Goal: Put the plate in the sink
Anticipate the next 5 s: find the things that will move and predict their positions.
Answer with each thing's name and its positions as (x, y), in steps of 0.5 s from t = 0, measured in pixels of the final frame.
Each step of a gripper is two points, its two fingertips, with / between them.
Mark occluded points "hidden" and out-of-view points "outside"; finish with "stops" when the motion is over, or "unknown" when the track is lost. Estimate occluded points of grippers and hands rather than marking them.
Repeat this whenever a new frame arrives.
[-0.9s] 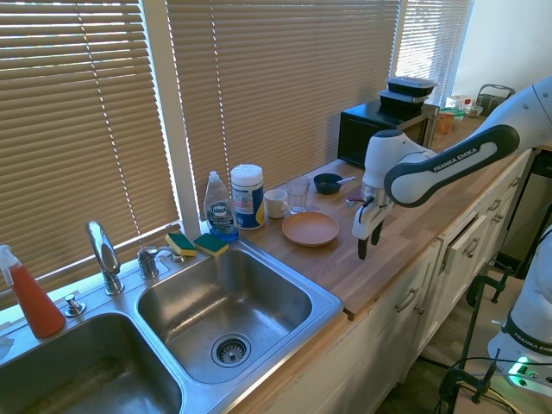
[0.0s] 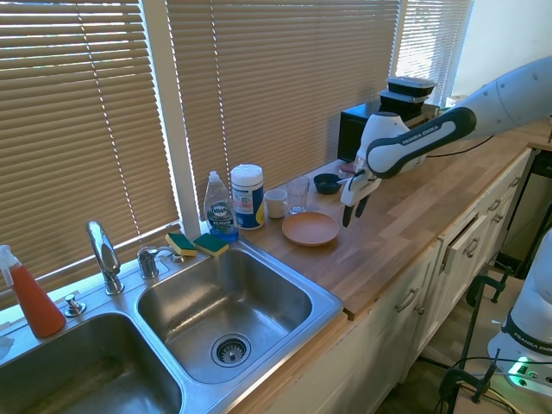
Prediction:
orange plate: (310, 229) (310, 229) (310, 229) (309, 230) (308, 231) (306, 233) (304, 235) (299, 237) (290, 241) (269, 257) (236, 290)
gripper: (355, 219)/(343, 228) (335, 213)/(325, 220) (329, 215)/(321, 220) (323, 221)/(315, 226) (322, 225)/(314, 230) (317, 227)/(313, 230) (313, 229)/(312, 229) (311, 229)/(311, 229) (308, 222)/(308, 222) (286, 236)/(286, 236) (254, 264)/(254, 264)

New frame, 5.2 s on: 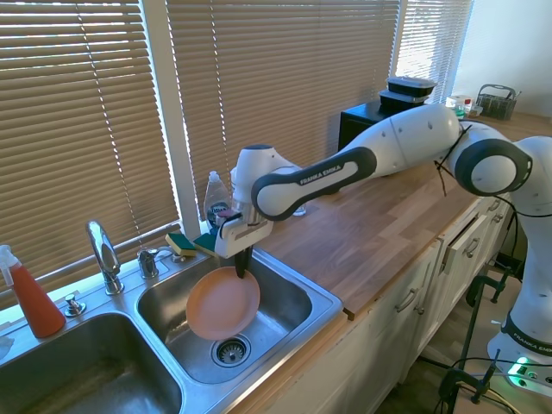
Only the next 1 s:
orange plate: (223, 303) (222, 333) (228, 339)
gripper: (241, 282)/(241, 282) (239, 310)/(239, 310) (239, 311)/(239, 311)

